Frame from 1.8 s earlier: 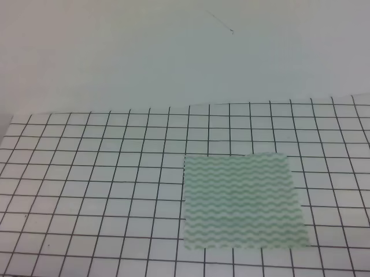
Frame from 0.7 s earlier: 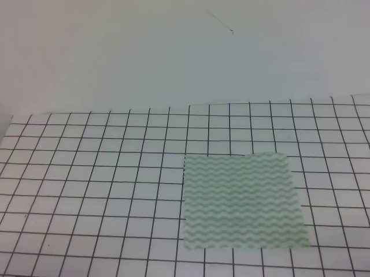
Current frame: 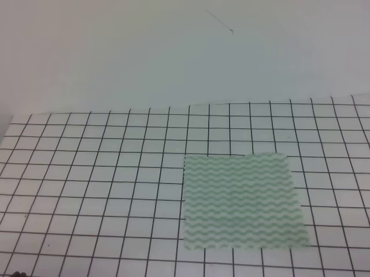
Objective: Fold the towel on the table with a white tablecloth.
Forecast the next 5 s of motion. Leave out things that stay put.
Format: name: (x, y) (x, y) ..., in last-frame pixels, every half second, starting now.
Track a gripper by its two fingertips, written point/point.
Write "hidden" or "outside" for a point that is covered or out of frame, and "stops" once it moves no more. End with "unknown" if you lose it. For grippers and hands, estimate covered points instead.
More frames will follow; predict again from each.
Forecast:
robot's left gripper: outside outside (25, 272)/(25, 272) (18, 257)/(18, 257) (65, 226)/(65, 226) (97, 203)/(118, 203) (115, 191)/(144, 191) (116, 190)/(144, 190) (118, 192)/(146, 193) stops
robot's right gripper: outside outside outside outside outside (330, 215)/(354, 208) (296, 220)/(321, 220) (292, 238)/(317, 239) (286, 235)/(307, 238) (289, 236)/(301, 238) (289, 237)/(309, 241)

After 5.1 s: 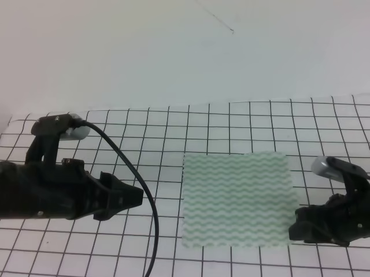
green wavy-striped towel: (242, 201) (242, 201) (241, 200) (240, 192) (238, 182) (240, 175) (242, 172) stops
robot's left gripper: (119, 195)/(147, 196) (119, 195)/(147, 196) (119, 195)/(147, 197) (119, 196)/(146, 198) (120, 200)/(147, 203) (121, 202)/(148, 206) (121, 202)/(148, 206) (117, 194)/(145, 197) (140, 164)/(164, 162) (175, 171)/(194, 161) (189, 184)/(206, 171)
robot's right gripper: (287, 235)/(310, 240) (288, 233)/(308, 239) (299, 237)/(300, 237) (296, 211)/(296, 211) (283, 171)/(283, 171) (283, 150)/(283, 150) (285, 156)/(292, 158) (264, 133)/(280, 131) (262, 157)/(270, 151) (264, 165)/(271, 159) (264, 165)/(271, 159)

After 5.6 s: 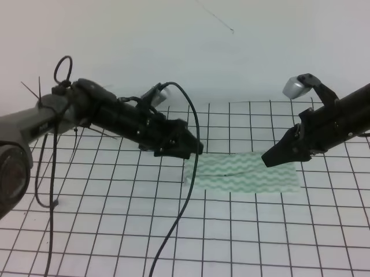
green wavy-striped towel: (242, 172) (242, 172) (243, 173) (241, 173) (238, 172) (238, 172) (238, 172) (238, 172) (238, 172) (236, 170) (233, 171)
robot's left gripper: (193, 165)/(211, 158) (200, 174)/(215, 175) (208, 167)/(211, 168) (203, 163)/(205, 163) (194, 157)/(212, 160) (191, 142)/(208, 144) (189, 105)/(190, 105) (177, 53)/(177, 53) (156, 107)/(156, 107) (158, 129)/(161, 130) (149, 130)/(173, 139)
robot's right gripper: (263, 164)/(270, 158) (263, 167)/(269, 161) (263, 167)/(269, 162) (263, 169)/(269, 164) (265, 166)/(272, 161) (280, 162)/(298, 159) (280, 171)/(305, 174) (278, 173)/(301, 177) (277, 174)/(297, 177) (279, 180)/(286, 182) (276, 168)/(276, 168)

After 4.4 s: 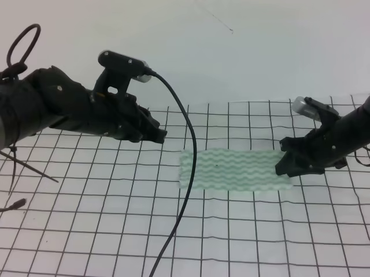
green wavy-striped towel: (236, 170) (236, 171) (223, 171) (213, 171) (208, 172) (206, 172) stops
robot's left gripper: (158, 128)/(159, 128) (150, 130)/(171, 138) (147, 128)/(173, 138) (135, 127)/(161, 136) (128, 130)/(154, 138) (129, 131)/(155, 138) (161, 143)/(175, 147) (192, 176)/(197, 178) (188, 169)/(192, 171) (154, 87)/(154, 88) (69, 135)/(69, 135)
robot's right gripper: (278, 180)/(288, 183) (279, 170)/(280, 170) (248, 163)/(249, 163) (218, 160)/(218, 160) (192, 166)/(194, 166) (179, 154)/(193, 155) (216, 152)/(217, 152) (221, 154)/(221, 154) (220, 132)/(220, 132) (284, 44)/(285, 44) outside

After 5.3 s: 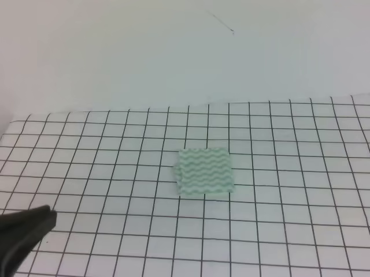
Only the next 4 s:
robot's left gripper: (49, 201)/(49, 201) (46, 221)/(46, 221) (39, 223)/(39, 223) outside outside stops

